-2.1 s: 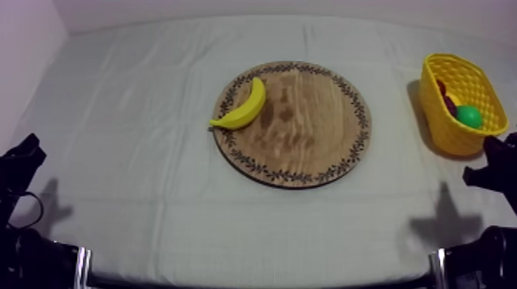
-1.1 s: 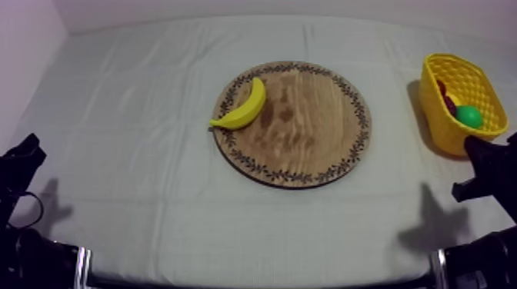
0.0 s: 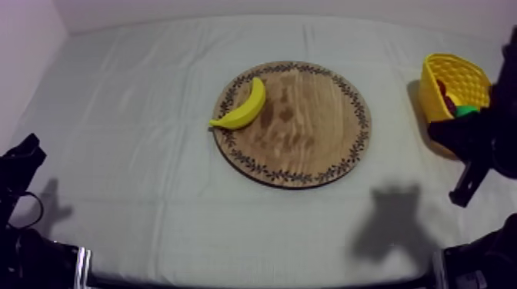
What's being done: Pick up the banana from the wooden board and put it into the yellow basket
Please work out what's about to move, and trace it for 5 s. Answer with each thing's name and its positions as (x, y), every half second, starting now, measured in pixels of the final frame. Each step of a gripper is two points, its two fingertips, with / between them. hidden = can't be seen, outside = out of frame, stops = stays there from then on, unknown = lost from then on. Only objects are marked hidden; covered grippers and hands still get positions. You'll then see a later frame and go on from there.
yellow banana: (247, 110) (247, 110) (247, 110) (247, 110) (247, 110) (247, 110) (247, 110) (247, 110) (247, 110) (250, 97) (256, 77)
right gripper: (428, 132)/(431, 124) (363, 65)/(365, 57) outside outside (269, 26)/(258, 7) (284, 35)/(248, 15) (287, 77)/(238, 53) (280, 106)/(232, 86) (270, 117)/(227, 99) (269, 107)/(231, 92) (273, 82)/(242, 71)

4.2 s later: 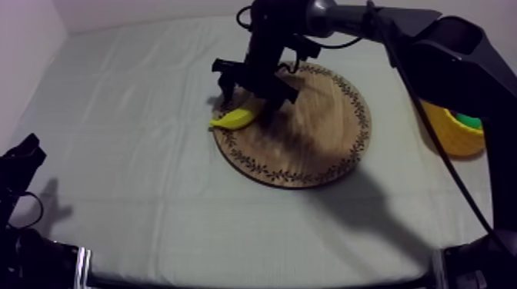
yellow banana: (247, 110) (253, 89) (258, 68) (263, 48) (320, 35) (377, 22) (455, 26) (498, 45) (501, 71) (482, 92) (464, 102)
right gripper: (266, 122)/(225, 104) (270, 97)/(235, 83) (275, 72)/(246, 62) (279, 47)/(257, 41) (335, 31)/(313, 27) (390, 15)/(369, 13) (469, 21)/(447, 20) (501, 45)/(488, 33) (497, 71)/(490, 52) (477, 90)/(479, 76) (478, 96)/(464, 91)

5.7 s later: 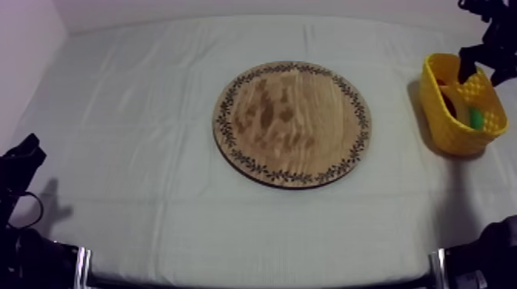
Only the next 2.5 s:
right gripper: (494, 86)/(461, 83) (487, 87)/(469, 81) (481, 88)/(477, 79) (480, 116)/(482, 108) (478, 138)/(482, 131) (474, 149)/(478, 143)

